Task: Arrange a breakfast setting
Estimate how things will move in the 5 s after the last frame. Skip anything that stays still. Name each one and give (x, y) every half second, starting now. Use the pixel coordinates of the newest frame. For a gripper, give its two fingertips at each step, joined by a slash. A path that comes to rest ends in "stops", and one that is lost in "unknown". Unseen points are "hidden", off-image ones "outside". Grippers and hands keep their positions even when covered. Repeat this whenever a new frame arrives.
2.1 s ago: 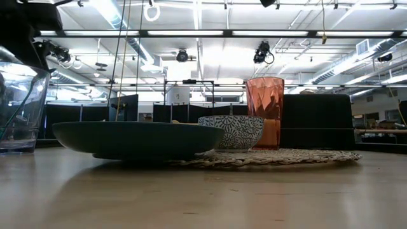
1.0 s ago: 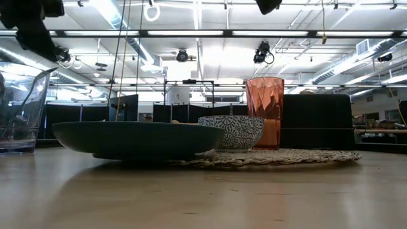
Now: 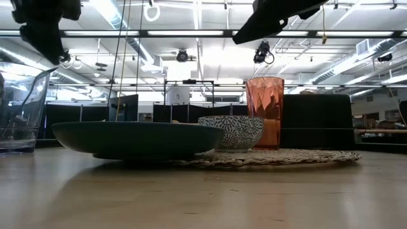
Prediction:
iridescent metal spoon: (20, 107) (20, 107) (20, 107) (20, 106) (23, 88) (31, 47) (38, 10) hidden hidden hidden hidden
robot's left gripper: (58, 64)/(62, 57) (55, 78)/(61, 73) (55, 81)/(61, 78) (55, 82)/(59, 80) (53, 78)/(56, 77) (57, 39)/(57, 33) outside outside outside outside outside
robot's right gripper: (248, 27)/(234, 42) (249, 25)/(234, 42) (249, 25)/(234, 42) (249, 26)/(234, 42) (249, 26)/(234, 42) (248, 24)/(234, 41) outside/(208, 11) outside/(179, 5) outside/(176, 2) outside/(172, 3) (171, 4)/(172, 6)

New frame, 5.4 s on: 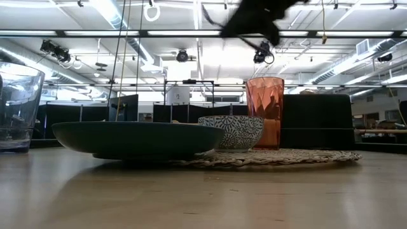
iridescent metal spoon: (233, 32) (309, 86) (308, 133) (307, 144) (304, 149) stops
robot's left gripper: outside outside (135, 4)/outside outside outside outside outside outside (150, 12)/(147, 0) stops
robot's right gripper: (220, 36)/(221, 37) (309, 100)/(310, 100) (299, 144)/(300, 144) (297, 154)/(300, 154) (292, 153)/(300, 153) (282, 117)/(291, 118) (245, 19)/(250, 24) (207, 30)/(220, 38) (203, 102)/(221, 107) (201, 124)/(217, 125) (204, 130)/(221, 132)

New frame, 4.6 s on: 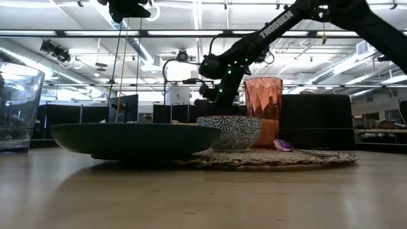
red-yellow apple: hidden hidden hidden hidden hidden hidden hidden hidden hidden (189, 64) (187, 8)
robot's left gripper: (149, 14)/(147, 2) (149, 15)/(146, 3) (149, 15)/(146, 3) (149, 15)/(146, 4) (149, 15)/(146, 4) (149, 16)/(146, 4) (149, 17)/(147, 5) (149, 17)/(148, 5) (149, 14)/(148, 2) (146, 1)/outside outside
robot's right gripper: (203, 129)/(220, 129) (204, 129)/(221, 131) (200, 121)/(219, 124) (188, 117)/(206, 121) (191, 127)/(207, 129) (193, 125)/(202, 122) (193, 129)/(199, 127) (189, 133)/(196, 134) (190, 132)/(197, 132) (186, 61)/(191, 65) outside/(188, 13)

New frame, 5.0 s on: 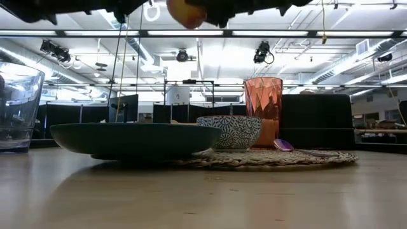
red-yellow apple: (187, 8) (179, 9) (178, 14) (181, 42) (185, 77) (188, 109) (187, 127) stops
robot's left gripper: outside outside outside outside (181, 47)/(181, 46) (191, 87)/(191, 87) (191, 108)/(192, 108) (189, 108)/(191, 107) (190, 97)/(194, 94) (188, 71)/(190, 63) (187, 49)/(184, 37)
robot's right gripper: outside/(188, 13) outside/(180, 13) (176, 6)/(181, 18) (177, 11)/(183, 24) (214, 3)/(218, 17) outside/(226, 10) outside/(232, 10) outside/(236, 16) outside/(239, 18) (263, 42)/(269, 49) (305, 81)/(308, 79)

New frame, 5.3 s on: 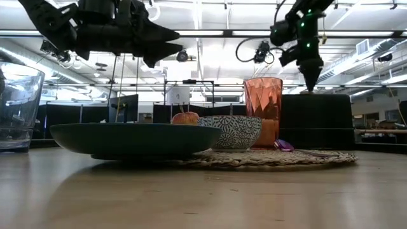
slice of bread: (308, 107) (310, 102) (311, 97) (305, 78) (264, 29) (224, 16) (185, 56) (145, 96) (157, 119) (160, 123) hidden
robot's left gripper: (183, 46)/(179, 35) (173, 39)/(168, 27) (173, 38)/(168, 26) (173, 34)/(168, 22) (175, 19)/(172, 3) outside outside outside outside outside outside
robot's right gripper: (311, 91)/(310, 88) (308, 98)/(307, 98) (308, 98)/(307, 98) (304, 68)/(304, 67) (278, 14)/(278, 15) outside outside (158, 79)/(158, 78) (166, 118)/(165, 114) (181, 100)/(177, 85) (205, 57)/(197, 52)

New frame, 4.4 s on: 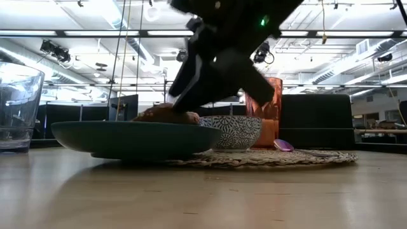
robot's left gripper: outside (47, 2)/outside outside outside outside outside outside outside outside outside outside
robot's right gripper: (175, 110)/(171, 95) (200, 60)/(192, 55) (223, 68)/(216, 61) (209, 63)/(209, 57) (207, 59)/(207, 54) (217, 47)/(214, 43) (235, 32)/(223, 36) (202, 24)/(195, 38) outside/(122, 14) outside outside

